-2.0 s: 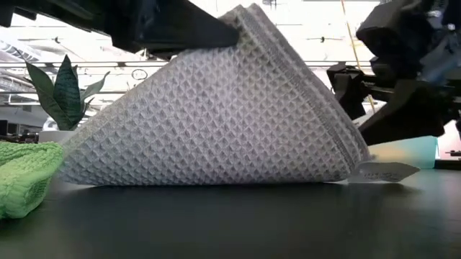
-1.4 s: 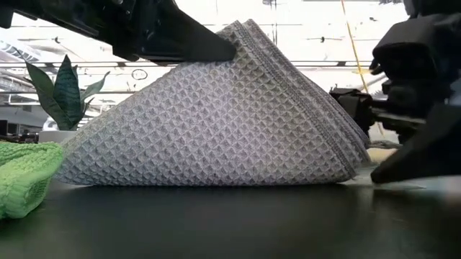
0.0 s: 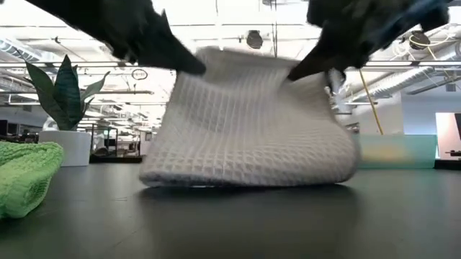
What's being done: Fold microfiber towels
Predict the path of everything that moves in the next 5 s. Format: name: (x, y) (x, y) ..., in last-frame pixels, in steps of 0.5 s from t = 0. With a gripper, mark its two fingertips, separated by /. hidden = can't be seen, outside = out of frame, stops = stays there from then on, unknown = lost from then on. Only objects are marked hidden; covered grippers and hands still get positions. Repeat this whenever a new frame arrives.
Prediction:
gray waffle-weave towel: (249, 127) (238, 140) (238, 142) (234, 149) (233, 149) (233, 150) (234, 154) (235, 160) (235, 164) stops
left gripper: (205, 70)/(202, 69) (193, 114)/(192, 112) (181, 124)/(182, 122) (179, 125)/(182, 121) (180, 119)/(183, 115) (181, 113)/(183, 110) (181, 113)/(182, 110) (180, 114)/(182, 111) (176, 125)/(178, 121) (165, 150)/(169, 144) (159, 169)/(163, 161)
right gripper: (289, 78)/(292, 76) (264, 119)/(267, 118) (267, 126)/(270, 124) (270, 153)/(274, 149) (273, 150)/(276, 142) (275, 146)/(278, 135) (275, 134)/(277, 126) (273, 120)/(276, 117) (272, 119)/(276, 118) (273, 137)/(276, 136) (272, 149)/(275, 148)

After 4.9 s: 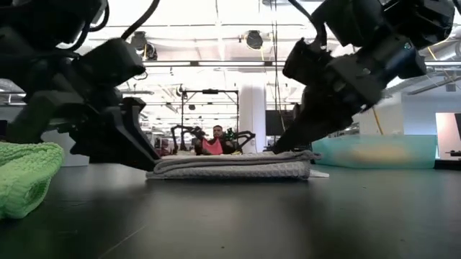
gray waffle-weave towel: (232, 166) (232, 166) (232, 165) (229, 165) (227, 164) (224, 160) (215, 160) (200, 160) (191, 162) (184, 163) (177, 165)
left gripper: (157, 170)/(161, 163) (165, 164)/(170, 155) (173, 158)/(178, 147) (177, 158)/(179, 149) (177, 150)/(179, 147) (179, 133)/(181, 130) (167, 133)/(169, 129) (154, 128)/(155, 124) (131, 139)/(133, 135) (105, 154)/(109, 150) (80, 170)/(84, 165)
right gripper: (273, 151)/(276, 150) (270, 140)/(272, 140) (266, 129)/(269, 131) (266, 128)/(269, 130) (269, 128)/(269, 130) (283, 131)/(270, 129) (283, 137)/(269, 131) (282, 136)/(269, 129) (261, 132)/(250, 126) (234, 129)/(227, 123) (208, 125)/(203, 119)

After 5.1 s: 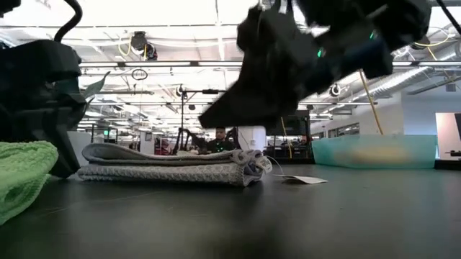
gray waffle-weave towel: (175, 165) (177, 165) (208, 166) (224, 166) (224, 165) (224, 165) (236, 159) (272, 147) (317, 142) (361, 137) (383, 141)
left gripper: (75, 173)/(79, 168) (138, 142)/(141, 139) (145, 143)/(150, 137) (154, 147)/(159, 140) (151, 160)/(157, 151) (158, 141)/(163, 134) (161, 116)/(165, 111) (154, 121)/(159, 116) (156, 121)/(161, 115) stops
right gripper: (202, 124)/(199, 119) (233, 153)/(231, 149) (258, 134)/(255, 131) (238, 129)/(234, 124) (211, 152)/(204, 140) (204, 172)/(204, 152) (215, 167)/(225, 147) (252, 148)/(257, 138) (296, 139)/(298, 136) (339, 131)/(338, 133) (368, 136)/(365, 136)

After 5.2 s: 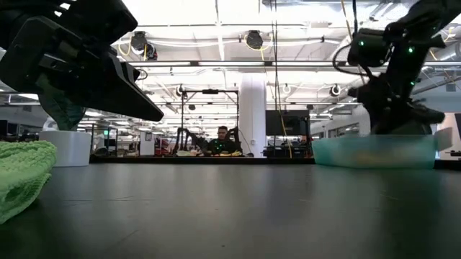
gray waffle-weave towel: (385, 145) (385, 147) (385, 147) (385, 147) (384, 148) (383, 148) (382, 148) (381, 149) (380, 151) (377, 151) (370, 150)
left gripper: (159, 120)/(164, 114) (159, 120)/(164, 114) (159, 120)/(164, 114) (159, 120)/(164, 114) (160, 120)/(164, 115) (160, 121)/(164, 115) (161, 121)/(165, 115) (161, 121)/(165, 116) (161, 122)/(165, 116) (155, 114)/(159, 108) (140, 94)/(143, 90)
right gripper: (376, 142)/(372, 139) (375, 135)/(361, 133) (359, 125)/(357, 123) (362, 144)/(357, 142) (373, 142)/(369, 140) (387, 135)/(383, 133) (401, 129)/(398, 127) (405, 135)/(401, 133) (400, 144)/(396, 142) (376, 146)/(370, 143) (333, 137)/(328, 134)

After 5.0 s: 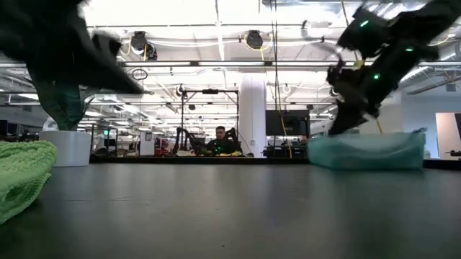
gray waffle-weave towel: (370, 150) (354, 150) stops
green microfiber towel: (22, 177) (22, 177) (22, 177) (26, 177) (30, 176) (37, 167) (61, 121) (94, 82) (116, 156) (121, 168) (124, 166)
translucent teal bin: (366, 151) (348, 150) stops
left gripper: (140, 94)/(143, 90) outside outside outside outside outside outside outside (135, 100)/(145, 94) (126, 81)/(133, 73) (152, 61)/(160, 53)
right gripper: (333, 137)/(328, 134) (367, 101)/(334, 85) (360, 57)/(331, 25) (360, 54)/(333, 30) (359, 52)/(335, 34) (359, 51)/(337, 38) (360, 55)/(338, 39) (361, 60)/(339, 42) (362, 63)/(339, 45) (363, 65)/(340, 48) (363, 65)/(340, 50)

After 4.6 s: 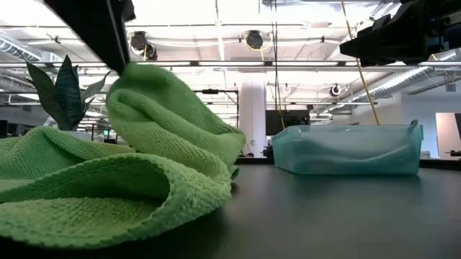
green microfiber towel: (121, 168) (125, 165) (125, 166) (133, 136) (134, 98) (130, 114) (206, 110) (166, 133) (134, 160) stops
left gripper: (123, 76)/(130, 68) (159, 58)/(167, 50) (167, 80)/(177, 66) (176, 87)/(180, 78) outside outside outside outside outside (179, 57)/(185, 52) (198, 131)/(204, 126)
right gripper: (363, 65)/(340, 49) (363, 65)/(340, 50) (363, 66)/(340, 50) (363, 66)/(340, 52) (361, 66)/(340, 47) (355, 66)/(336, 35) (354, 70)/(331, 44) (349, 69)/(325, 42) (344, 64)/(321, 34) (344, 63)/(321, 33) (345, 64)/(322, 38)

